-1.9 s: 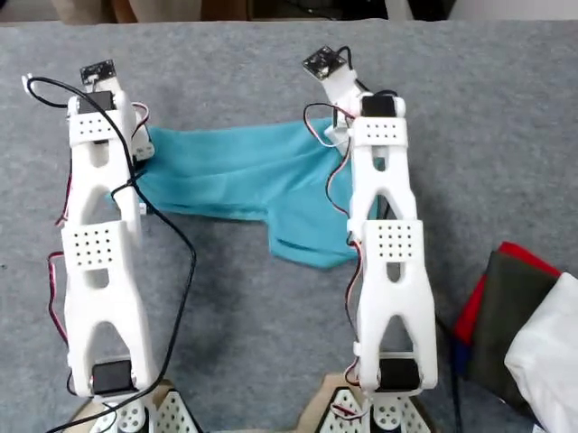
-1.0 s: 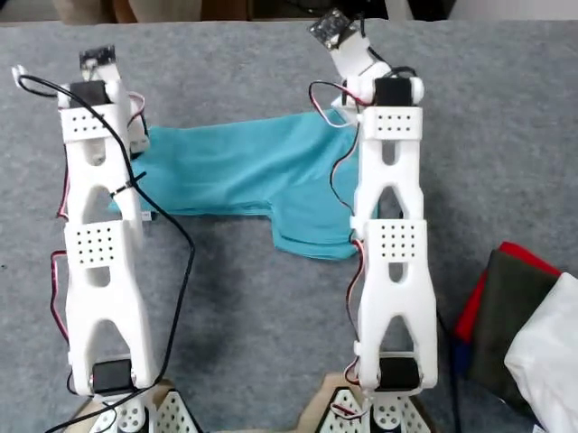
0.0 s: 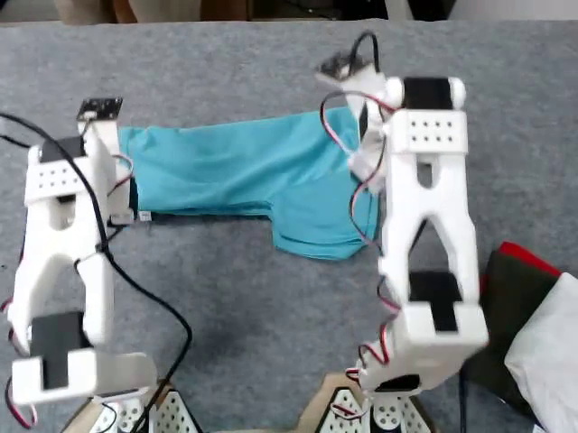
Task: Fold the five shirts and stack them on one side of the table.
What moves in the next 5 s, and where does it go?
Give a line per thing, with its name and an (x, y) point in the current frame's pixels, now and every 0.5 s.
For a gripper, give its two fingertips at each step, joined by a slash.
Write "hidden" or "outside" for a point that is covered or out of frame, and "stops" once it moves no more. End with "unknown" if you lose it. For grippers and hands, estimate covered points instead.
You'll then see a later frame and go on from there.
left gripper: (110, 216)/(131, 215) (142, 241)/(161, 241) (155, 238)/(175, 238) (156, 240)/(176, 240) (156, 241)/(176, 241) (156, 241)/(176, 241) (147, 217)/(166, 215) (135, 173)/(154, 171) (142, 172)/(158, 172) (143, 160)/(158, 160) (139, 157)/(154, 157)
right gripper: (361, 184)/(375, 190) (336, 237)/(350, 244) (339, 241)/(353, 247) (341, 240)/(352, 245) (347, 241)/(355, 244) (361, 250)/(369, 253) (359, 218)/(368, 222) (349, 160)/(361, 166) (351, 156)/(361, 162) (355, 153)/(363, 158) (350, 150)/(357, 155)

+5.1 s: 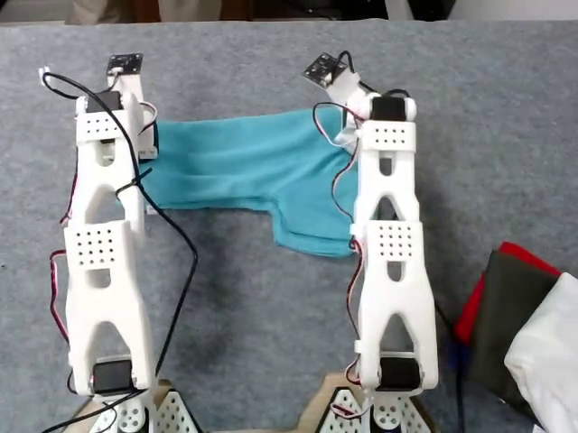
left gripper: (138, 157)/(154, 157) (120, 174)/(137, 172) (102, 169)/(121, 166) (67, 198)/(86, 194) (52, 209)/(72, 206) (50, 210)/(70, 206) (41, 213)/(61, 208) (40, 213)/(60, 208) (45, 219)/(65, 215) stops
right gripper: (349, 150)/(356, 154) (359, 132)/(371, 138) (358, 162)/(371, 169) (347, 230)/(360, 237) (337, 247)/(351, 255) (340, 238)/(350, 243) (356, 242)/(365, 247) (339, 227)/(352, 233) (337, 237)/(348, 242) (339, 235)/(350, 239) (335, 227)/(347, 233)

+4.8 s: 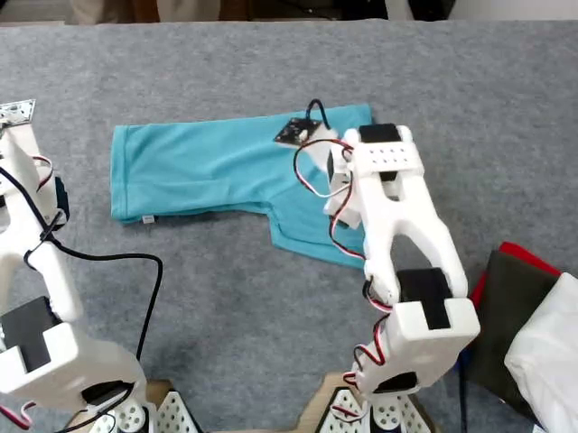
right gripper: (335, 222)/(348, 227) (336, 235)/(346, 240) (337, 249)/(346, 253) (339, 256)/(349, 260) (340, 249)/(353, 254) (343, 261)/(357, 265) (333, 270)/(347, 274) (325, 271)/(335, 275) (325, 270)/(332, 274) (329, 253)/(336, 256) (331, 204)/(337, 208)

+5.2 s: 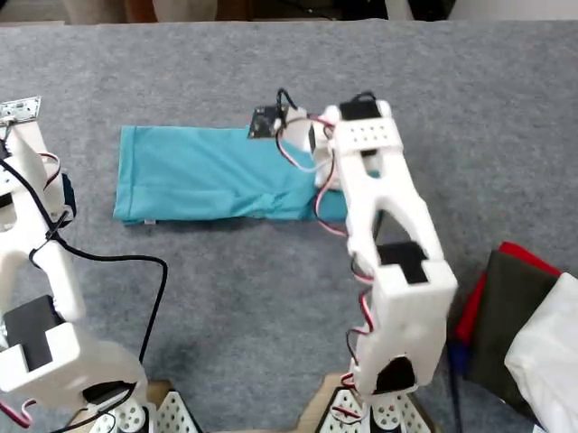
left gripper: (53, 217)/(73, 213) (62, 212)/(82, 207) (69, 205)/(88, 200) (91, 187)/(124, 178) (107, 183)/(132, 176) (122, 182)/(134, 178) (126, 182)/(135, 179) (142, 150)/(150, 146) (108, 155)/(117, 152) (98, 170)/(120, 163) (94, 182)/(124, 173)
right gripper: (326, 183)/(332, 187) (322, 149)/(330, 152) (326, 141)/(336, 151) (366, 133)/(379, 140) (410, 122)/(423, 128) (454, 110)/(467, 116) (465, 107)/(478, 114) stops

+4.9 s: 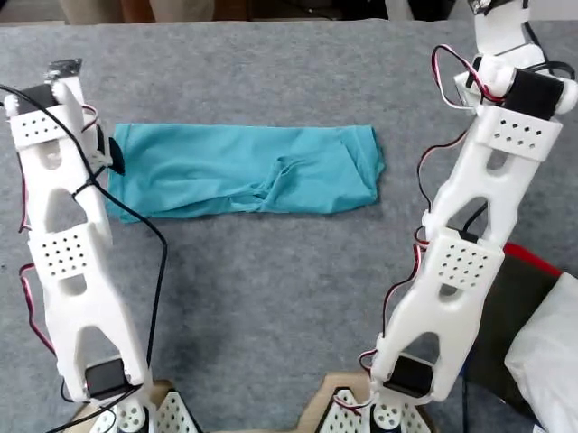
turquoise shirt: (245, 170) (245, 170) (245, 170) (255, 169) (280, 168) (304, 166) (309, 167) (310, 168) (310, 168) (310, 168) (317, 165)
left gripper: (90, 181)/(123, 172) (107, 183)/(130, 176) (124, 185)/(138, 181) (164, 180)/(173, 178) (239, 166)/(248, 165) (314, 153)/(323, 152) (332, 144)/(368, 136) (261, 127)/(301, 115) (156, 112)/(181, 103) (165, 157)/(179, 154) (209, 165)/(220, 161)
right gripper: (465, 107)/(478, 114) (465, 107)/(478, 114) (465, 107)/(478, 114) (471, 108)/(483, 114) (485, 109)/(498, 116) (499, 111)/(512, 117) (502, 111)/(515, 117) (442, 111)/(454, 117) (318, 119)/(331, 124) (275, 152)/(284, 154) (322, 147)/(330, 151)

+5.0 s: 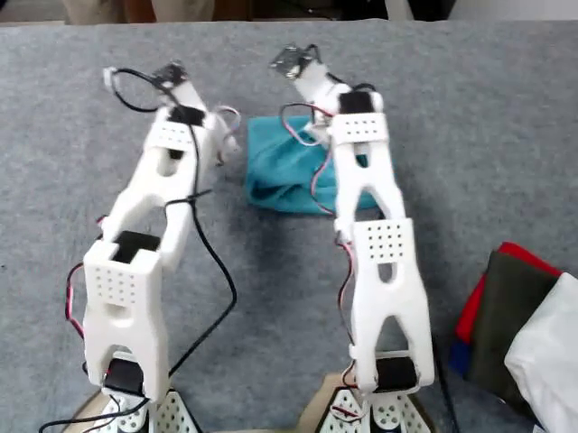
turquoise shirt: (317, 165) (318, 164) (319, 162) (326, 164) (336, 164) (338, 164) (339, 162) stops
left gripper: (209, 165)/(220, 161) (217, 169)/(228, 164) (224, 173)/(235, 168) stops
right gripper: (322, 147)/(330, 151) (322, 145)/(331, 149) (323, 143)/(333, 147) (348, 165)/(358, 170) (378, 162)/(389, 167) (333, 148)/(343, 153) (359, 130)/(368, 135) (380, 135)/(389, 140) (394, 147)/(403, 151) (393, 159)/(402, 163) (394, 133)/(403, 137)

